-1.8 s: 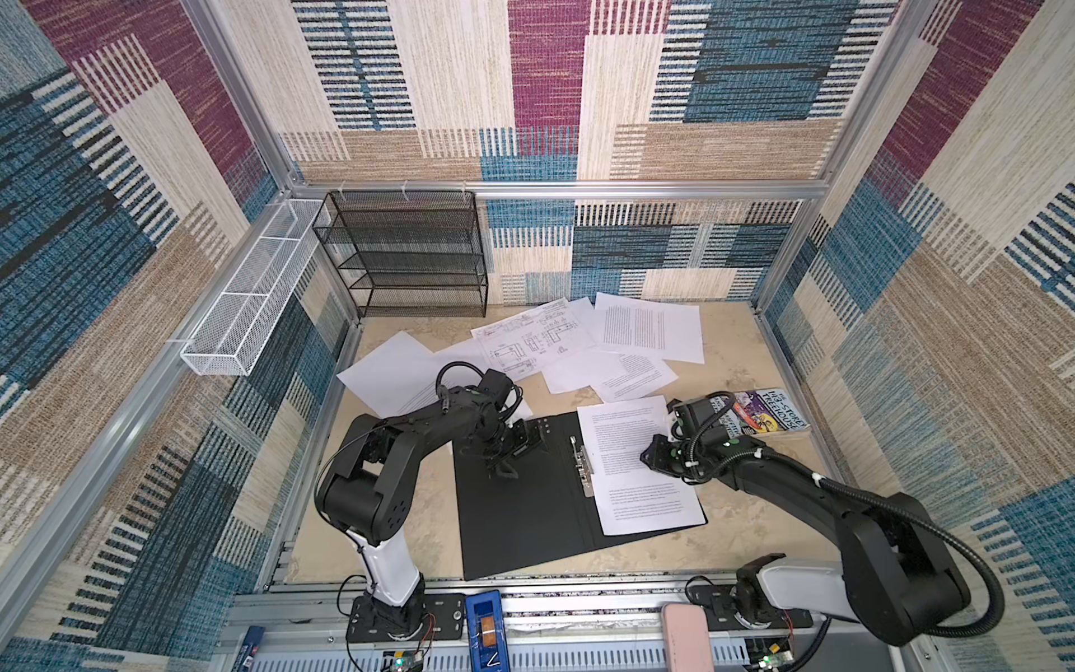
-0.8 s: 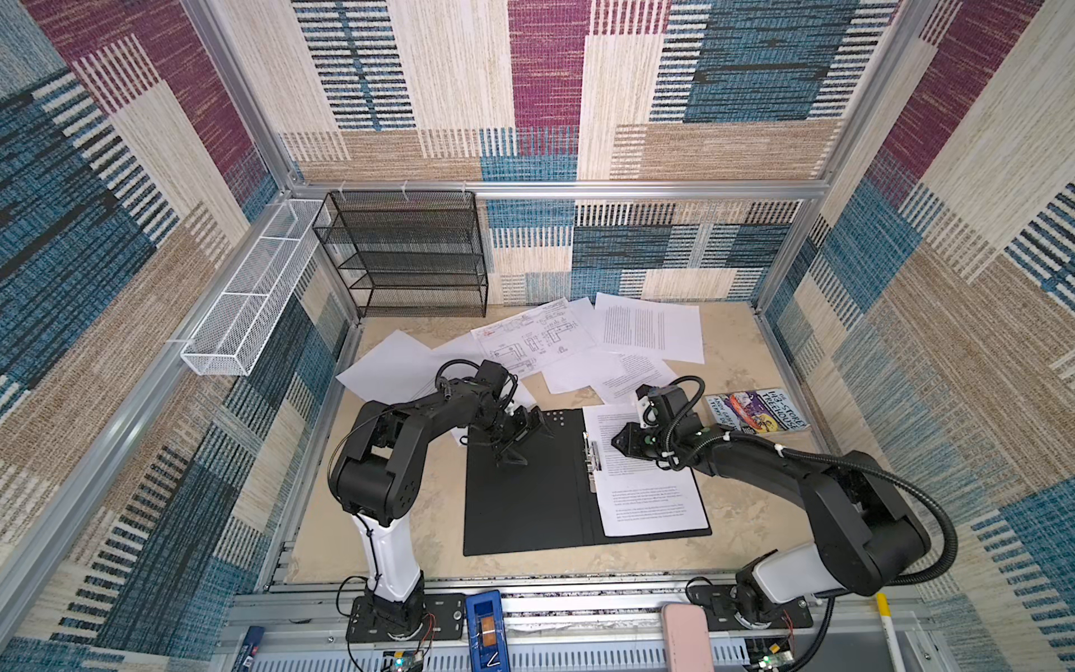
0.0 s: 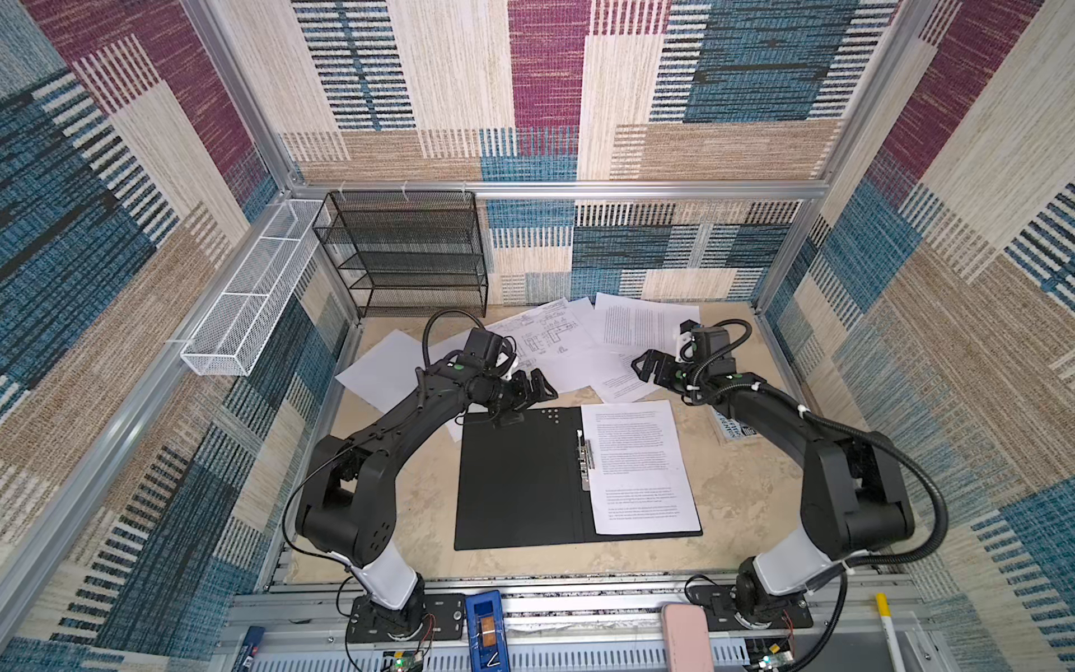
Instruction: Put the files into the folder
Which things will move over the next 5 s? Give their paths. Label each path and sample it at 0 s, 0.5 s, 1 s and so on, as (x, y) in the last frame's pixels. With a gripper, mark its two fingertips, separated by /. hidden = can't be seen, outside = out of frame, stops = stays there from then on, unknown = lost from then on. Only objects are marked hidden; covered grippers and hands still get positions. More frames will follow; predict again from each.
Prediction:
blank white sheet: (578, 351) (578, 351) (578, 351) (575, 351) (566, 351) (557, 352) (551, 354) (549, 354) (549, 354) (551, 353) (571, 348)
technical drawing sheet: (529, 339) (529, 339) (529, 339) (527, 339) (522, 338) (513, 337) (509, 342) stops
robot's left gripper: (525, 415)/(555, 395) (561, 360)/(589, 343) (553, 374)/(579, 357) (548, 376)/(573, 358) (546, 378)/(570, 359) (542, 379)/(566, 360) (536, 390)/(560, 370) (534, 395)/(556, 376) (533, 395)/(555, 375) (533, 394)/(555, 374) (527, 382)/(553, 360)
robot's right gripper: (633, 365)/(665, 377) (630, 342)/(655, 352) (601, 351)/(623, 358) (595, 354)/(615, 359) (590, 352)/(607, 364) (581, 340)/(593, 354) (577, 342)/(587, 358) (570, 327)/(579, 339) (573, 333)/(579, 339) (576, 340)/(577, 341) (592, 327)/(592, 328)

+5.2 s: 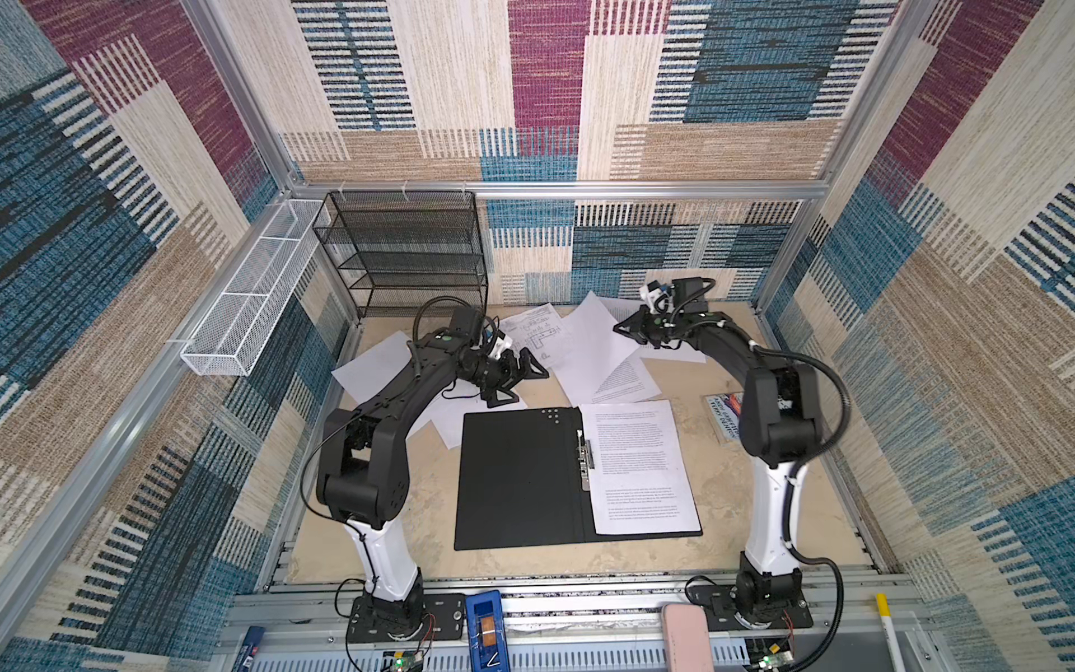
blank white sheet: (591, 346) (637, 416) (645, 449) (642, 467) stops
robot's left gripper: (522, 395)/(548, 373) (505, 471)/(536, 448) stops
robot's right gripper: (614, 327)/(615, 327) (675, 400)/(675, 401) (681, 451)/(681, 451) (682, 468)/(682, 469) (683, 472)/(684, 473) (677, 468)/(691, 481) (682, 441)/(710, 465) (664, 405)/(694, 423) (656, 403)/(684, 419) (653, 402)/(679, 418) (648, 401)/(673, 418)

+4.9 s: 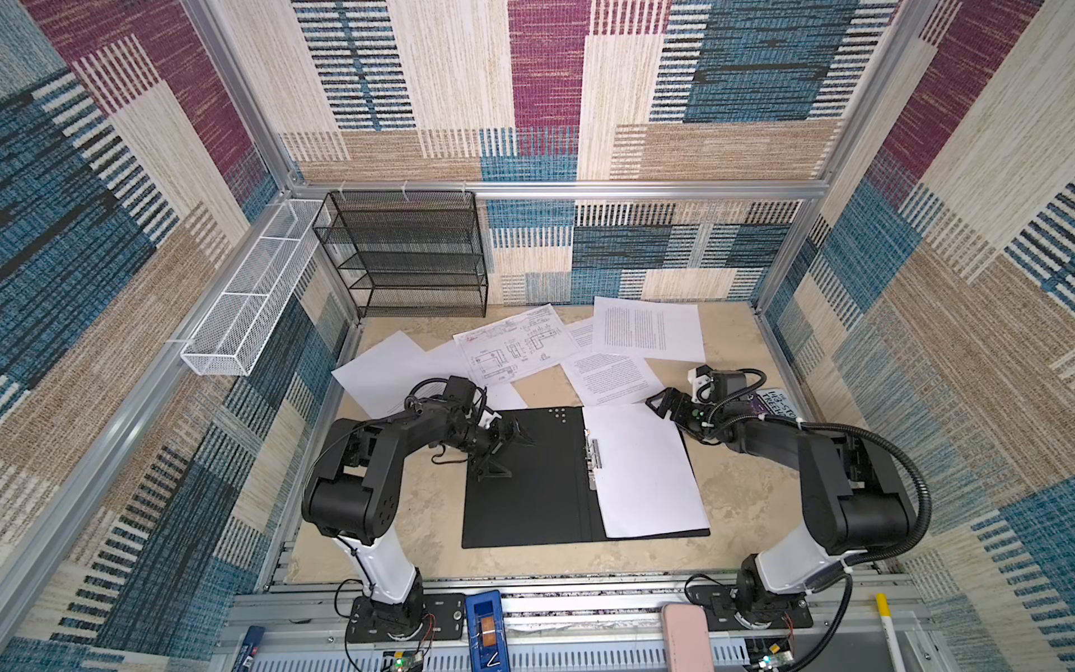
printed text sheet: (605, 365) (605, 365) (605, 365) (605, 365) (600, 363) (596, 362) (590, 360) (583, 354) (578, 331) (615, 346) (650, 447)
robot's left gripper: (513, 472)/(537, 443) (510, 469)/(534, 441) (525, 414)/(552, 391) (575, 364)/(601, 346) (581, 377)/(604, 358) (570, 380)/(593, 362) (563, 380)/(585, 362) (560, 379)/(581, 360) (552, 368)/(574, 347) (538, 397)/(561, 373) (518, 463)/(545, 438)
robot's right gripper: (647, 402)/(672, 418) (658, 389)/(687, 408) (653, 352)/(678, 367) (636, 357)/(658, 370) (626, 355)/(646, 367) (609, 348)/(624, 363) (597, 329)/(606, 338) (594, 340)/(598, 343) (582, 313)/(583, 313) (649, 317)/(649, 317) (678, 428)/(679, 429)

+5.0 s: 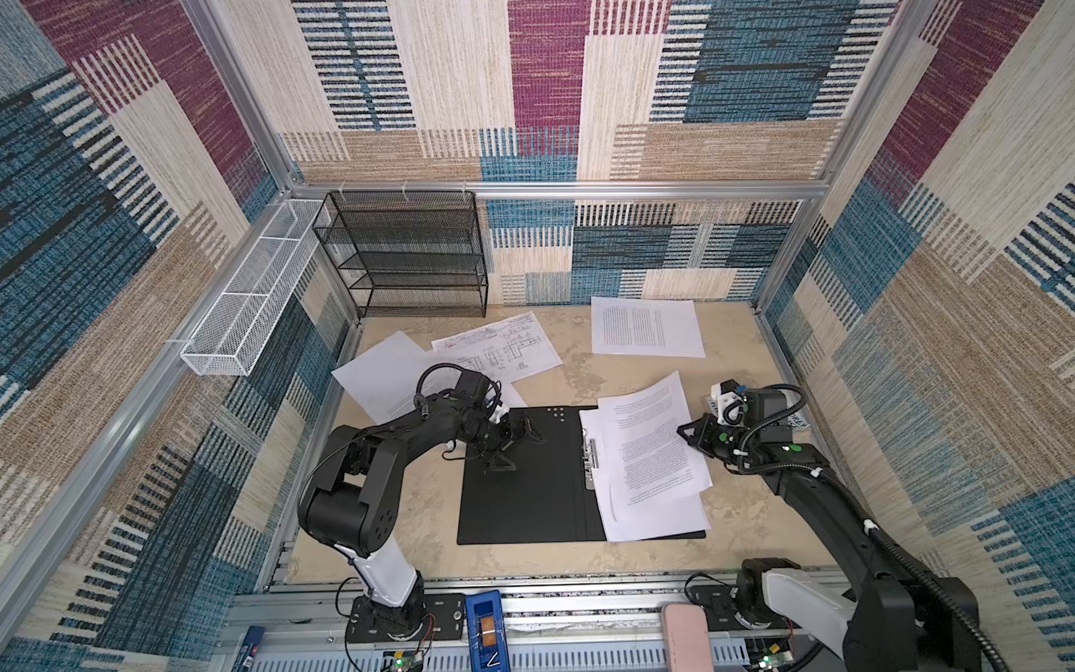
printed text sheet: (650, 447) (642, 462) (643, 469) (643, 470) stops
robot's left gripper: (518, 463)/(545, 438) (510, 470)/(530, 438) (510, 471)/(528, 437) (510, 469)/(527, 436) (511, 456)/(538, 431) (551, 502)/(587, 495) (568, 517)/(603, 509) stops
robot's right gripper: (678, 429)/(679, 429) (669, 450)/(670, 450) (668, 453)/(669, 453) (661, 451)/(673, 457) (665, 443)/(697, 464) (660, 457)/(689, 478) (658, 461)/(685, 484) (659, 458)/(685, 483) (661, 458)/(687, 485) (662, 454)/(692, 479) (653, 444)/(684, 465)

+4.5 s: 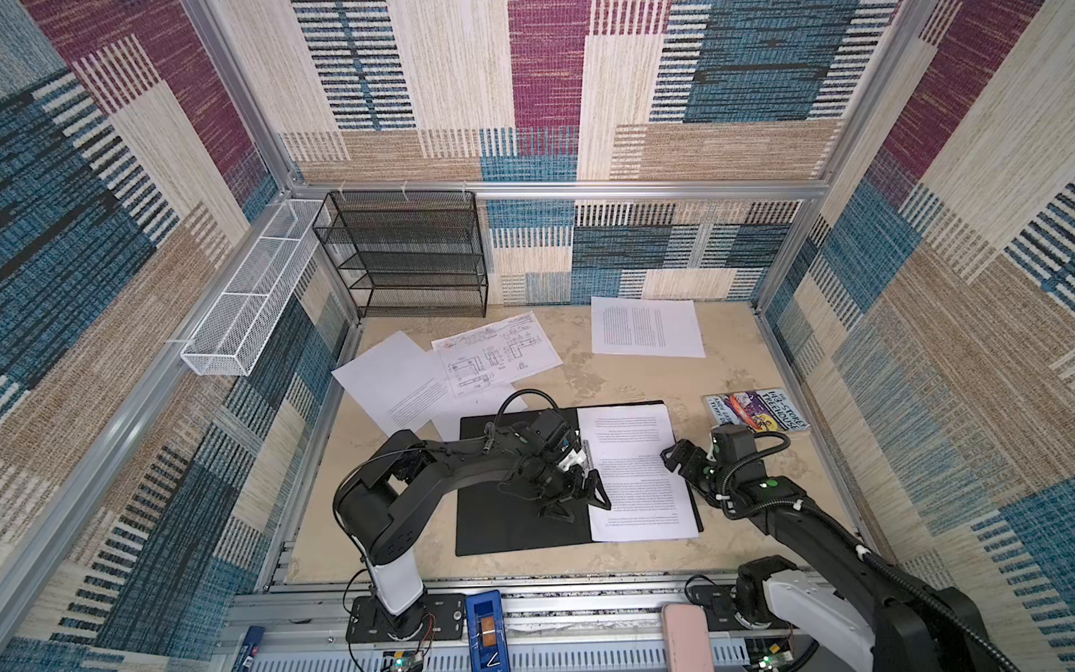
technical drawing sheet: (497, 351) (497, 351) (497, 351) (497, 351) (497, 351) (497, 351) (497, 351) (497, 351) (510, 357) (553, 373) (558, 371)
blank white sheet: (391, 378) (391, 378) (391, 378) (391, 378) (391, 378) (391, 378) (391, 378) (391, 378) (398, 378) (417, 376) (417, 376)
white paper sheet: (464, 391) (464, 391) (464, 391) (464, 391) (464, 391) (464, 391) (464, 391) (464, 391) (472, 391) (497, 391) (499, 391)
robot's left gripper: (575, 520)/(609, 508) (575, 521)/(609, 509) (574, 522)/(608, 509) (575, 522)/(609, 509) (579, 519)/(611, 506) (568, 490)/(602, 479) (529, 426)/(560, 407) (470, 366)/(497, 345) (473, 373)/(501, 356) (531, 385)/(558, 368) (530, 385)/(556, 367)
robot's right gripper: (662, 454)/(692, 479) (653, 444)/(684, 465) (649, 438)/(679, 458) (649, 438)/(678, 459) (650, 425)/(682, 447) (661, 404)/(691, 425) (649, 352)/(677, 369) (630, 350)/(655, 366) (616, 356)/(639, 370) (607, 350)/(630, 362) (597, 344)/(622, 351)

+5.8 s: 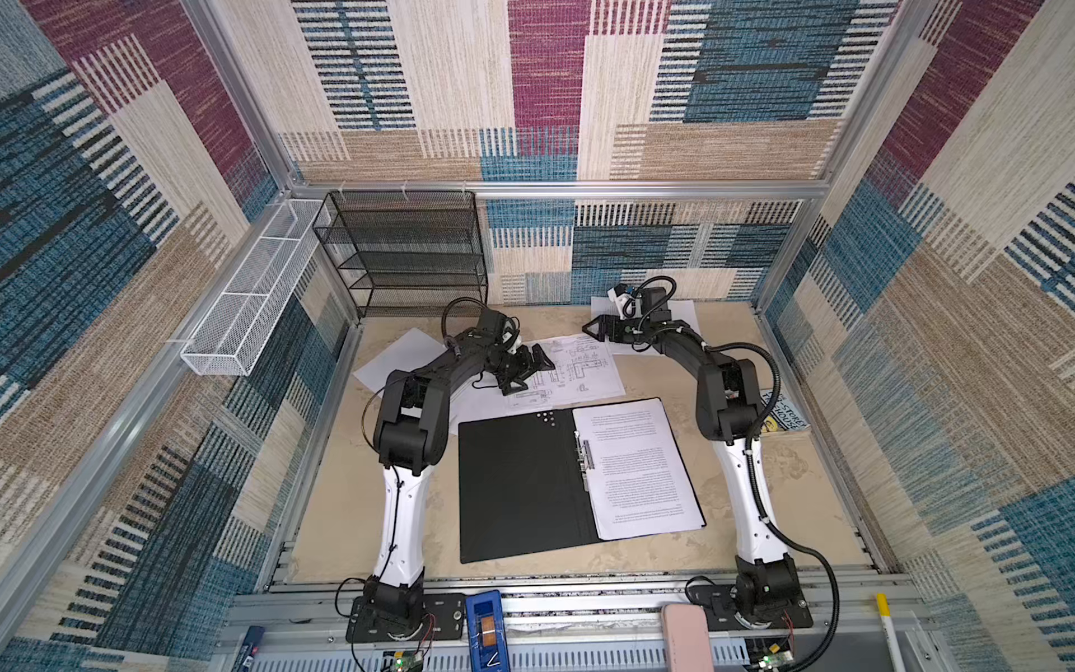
technical drawing sheet: (558, 371) (558, 371) (558, 370) (558, 368) (558, 367) (562, 356) (576, 355) (588, 365) (590, 369) stops
robot's left gripper: (529, 389)/(554, 370) (529, 390)/(554, 370) (529, 390)/(553, 370) (529, 390)/(552, 370) (529, 390)/(551, 370) (534, 384)/(555, 362) (537, 370)/(553, 343) (568, 408)/(577, 379) (566, 407)/(568, 380) (585, 421)/(588, 394) (584, 398)/(584, 387)
robot's right gripper: (585, 327)/(604, 329) (588, 328)/(608, 330) (586, 330)/(605, 332) (583, 334)/(597, 337) (586, 344)/(598, 350) (593, 337)/(595, 338) (609, 318)/(610, 319) (622, 333)/(623, 334) (626, 338)/(626, 339) (627, 341)/(627, 342) (630, 349)/(630, 350)

